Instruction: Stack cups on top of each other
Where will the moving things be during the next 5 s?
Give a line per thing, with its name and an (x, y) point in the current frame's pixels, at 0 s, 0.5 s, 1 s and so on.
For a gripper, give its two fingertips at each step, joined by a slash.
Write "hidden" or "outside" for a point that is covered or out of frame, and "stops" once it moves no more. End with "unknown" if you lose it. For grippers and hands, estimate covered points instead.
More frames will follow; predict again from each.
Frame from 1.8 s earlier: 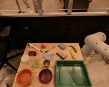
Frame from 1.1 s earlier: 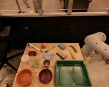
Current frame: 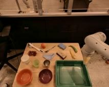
robot's right gripper: (84, 63)/(81, 51) (83, 63)/(80, 50) (75, 61)/(74, 49) (70, 60)/(68, 49) (66, 60)/(64, 49) (66, 60)/(64, 49) (64, 61)/(62, 49) (58, 61)/(57, 50) (54, 62)/(54, 50) (50, 62)/(50, 51) (48, 62)/(47, 51)

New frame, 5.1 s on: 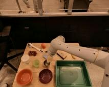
small metal cup: (47, 64) (47, 64) (47, 64) (47, 64) (47, 64) (47, 64) (47, 64) (47, 63) (47, 61) (46, 59) (44, 57)
robot's right gripper: (48, 62)/(47, 51) (48, 62)/(47, 51) (47, 62)/(47, 52) (47, 63)/(47, 52) (48, 63)/(48, 53) (48, 63)/(48, 54) (47, 62)/(47, 55) (47, 60)/(46, 57) (47, 59)/(47, 57) (46, 58)/(46, 55) (43, 55)/(43, 52)

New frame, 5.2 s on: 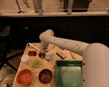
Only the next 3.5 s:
small metal cup: (42, 56) (39, 55) (36, 57) (34, 60) (35, 61) (35, 61) (36, 61) (36, 62)
robot's right gripper: (42, 54)/(42, 51) (39, 53)/(38, 50) (36, 55)/(36, 53) (33, 58)/(33, 56) (34, 59)/(34, 57) (35, 58)/(35, 56) (35, 60)/(35, 54) (35, 62)/(35, 52)

